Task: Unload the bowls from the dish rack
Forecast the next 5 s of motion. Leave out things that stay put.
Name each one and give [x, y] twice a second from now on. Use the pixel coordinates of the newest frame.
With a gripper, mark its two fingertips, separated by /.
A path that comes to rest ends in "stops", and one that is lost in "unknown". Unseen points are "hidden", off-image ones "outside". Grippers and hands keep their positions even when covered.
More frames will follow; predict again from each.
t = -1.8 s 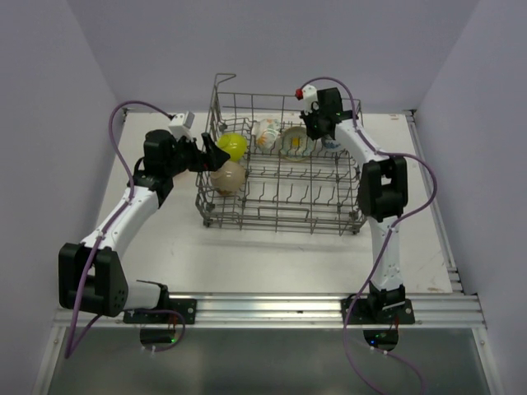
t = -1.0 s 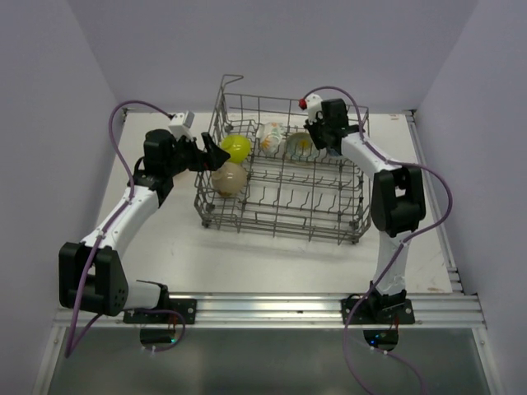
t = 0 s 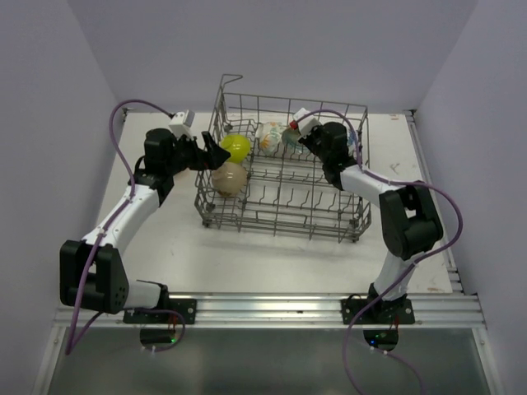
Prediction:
teal patterned bowl with yellow centre: [299, 138] [297, 108] [302, 114] [292, 143] [288, 156] [287, 163] [279, 166] [236, 156] [190, 145] [159, 141] [163, 148]
robot's left gripper: [208, 153]/[230, 154] [208, 153]/[230, 154] [196, 147]/[221, 149] [203, 117]/[230, 126] [260, 149]/[283, 162] [268, 157]/[276, 161] [264, 160]/[264, 160] [215, 136]/[215, 136] [131, 120]/[131, 119] [150, 152]/[150, 151] [153, 160]/[153, 160]
robot's right gripper: [310, 130]/[310, 130] [314, 104]/[315, 104] [322, 110]/[322, 110] [312, 142]/[312, 142] [308, 155]/[308, 155] [307, 163]/[308, 163] [300, 167]/[313, 166] [311, 178]/[330, 178] [311, 192]/[330, 191] [311, 197]/[331, 195] [311, 198]/[332, 195]

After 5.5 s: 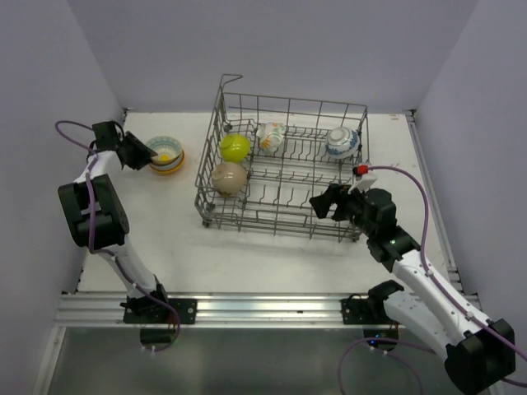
robot's left gripper: [151, 160]/[155, 154] [146, 158]/[156, 146] [134, 139]/[150, 126] [196, 141]/[216, 138] [209, 146]/[229, 146] stops
robot's right gripper: [311, 199]/[331, 196] [312, 198]/[333, 196] [314, 197]/[335, 196] [311, 167]/[332, 171] [283, 141]/[297, 146] [276, 135]/[289, 141] [273, 134]/[283, 139] [270, 131]/[280, 138] [272, 132]/[277, 136] [272, 130]/[275, 133] [271, 120]/[271, 120]

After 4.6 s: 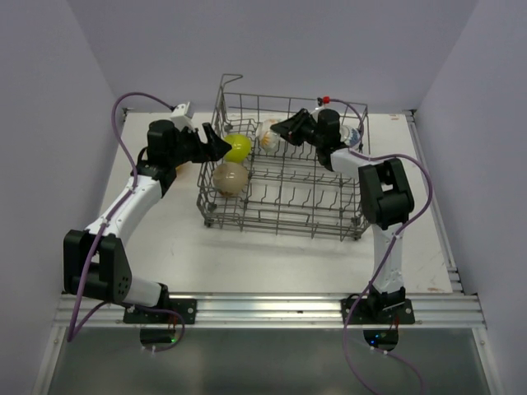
white bowl with orange flowers: [269, 134] [269, 129] [277, 130] [289, 139] [297, 157] [297, 162] [297, 170] hidden hidden [288, 175] [247, 151]
robot's left gripper: [212, 147]/[231, 147] [212, 148]/[232, 147] [211, 149]/[232, 148] [195, 140]/[222, 140] [231, 133]/[256, 144] [269, 175]/[289, 187] [279, 176]/[306, 191] [274, 175]/[299, 186] [285, 180]/[286, 181] [268, 174]/[268, 174] [230, 152]/[230, 152]
robot's right gripper: [271, 127]/[273, 130] [270, 120]/[270, 120] [275, 115]/[275, 115] [293, 146]/[293, 146] [300, 151]/[300, 151] [297, 151]/[297, 152] [295, 158]/[295, 159] [298, 166]/[298, 166] [296, 167]/[296, 167] [293, 161]/[296, 172] [302, 164]/[308, 175]

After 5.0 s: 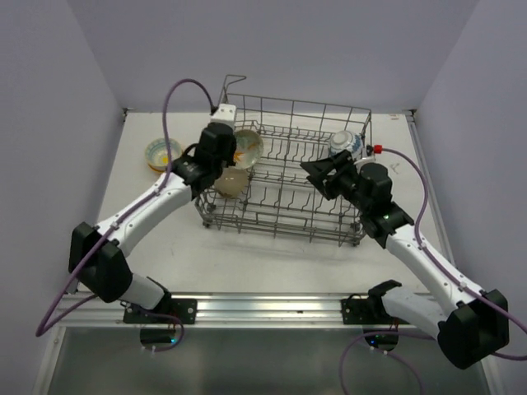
white bowl with orange flowers: [244, 149] [176, 101] [163, 129] [160, 140] [161, 144] [163, 148] [163, 150] [162, 150] [162, 150] [162, 150] hidden
robot's left gripper: [225, 148]/[226, 148] [161, 109]/[162, 108] [155, 142]/[155, 141] [155, 154]/[155, 153] [156, 162]/[157, 161] [154, 163]/[159, 156] [146, 158]/[156, 145] [157, 135]/[177, 124] [182, 136]/[207, 131] [189, 135]/[213, 134] [196, 139]/[219, 139]
robot's right gripper: [302, 164]/[308, 176] [301, 184]/[309, 195] [303, 183]/[312, 194] [301, 182]/[309, 193] [301, 181]/[309, 192] [301, 181]/[309, 192] [301, 181]/[309, 192] [301, 179]/[311, 191] [308, 145]/[321, 154] [325, 128]/[351, 140] [328, 149]/[351, 165]

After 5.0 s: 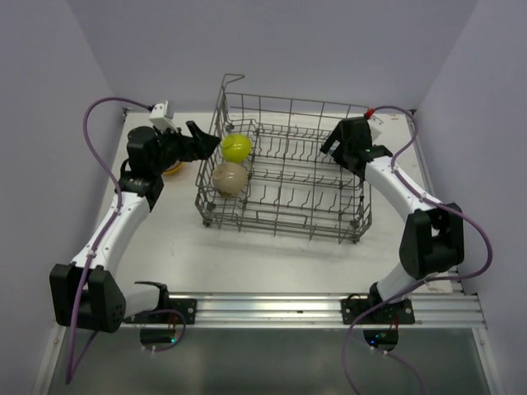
blue and white bowl: [343, 144] [343, 144] hidden [344, 143] [345, 139] [344, 136] [329, 126] [330, 127] hidden hidden [330, 127]
robot's left gripper: [196, 139]/[219, 139] [199, 141]/[222, 141] [201, 142]/[224, 142] [202, 143]/[224, 143] [201, 145]/[224, 145] [201, 146]/[224, 146] [201, 146]/[225, 146] [204, 148]/[227, 148] stops
robot's right gripper: [328, 149]/[351, 164] [332, 143]/[351, 162] [333, 139]/[349, 158] [336, 136]/[350, 155] [338, 136]/[350, 152] [336, 137]/[350, 150] [328, 126]/[330, 127] [329, 120]/[338, 124] [316, 126]/[325, 134] [316, 127]/[325, 137] [324, 118]/[334, 131]

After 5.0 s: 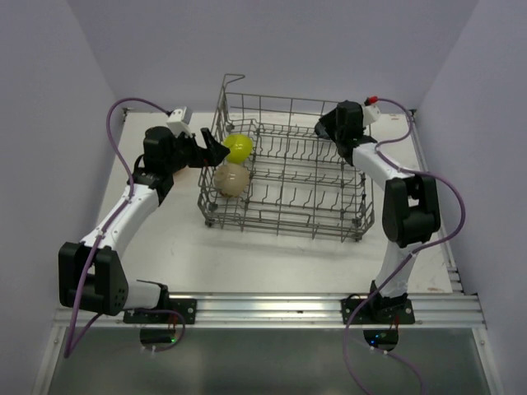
blue and white bowl: [330, 127] [330, 127] [332, 126] [335, 123] [336, 122] [322, 136] hidden hidden hidden hidden [296, 180]
robot's left gripper: [206, 150]/[228, 150] [207, 150]/[229, 151] [208, 151]/[230, 151] [208, 151]/[230, 151] [207, 150]/[230, 150] [195, 133]/[224, 140] [264, 154]/[290, 175] [275, 166]/[301, 186] [279, 164]/[301, 178] [285, 172]/[292, 176] [279, 169]/[279, 169]
robot's right gripper: [326, 117]/[335, 130] [328, 113]/[337, 125] [327, 119]/[327, 119] [334, 124]/[334, 124] [331, 116]/[331, 116] [315, 129]/[315, 130] [303, 155]/[304, 155] [304, 162]/[304, 162] [302, 166]/[302, 166] [301, 168]/[301, 168] [300, 171]/[304, 181]

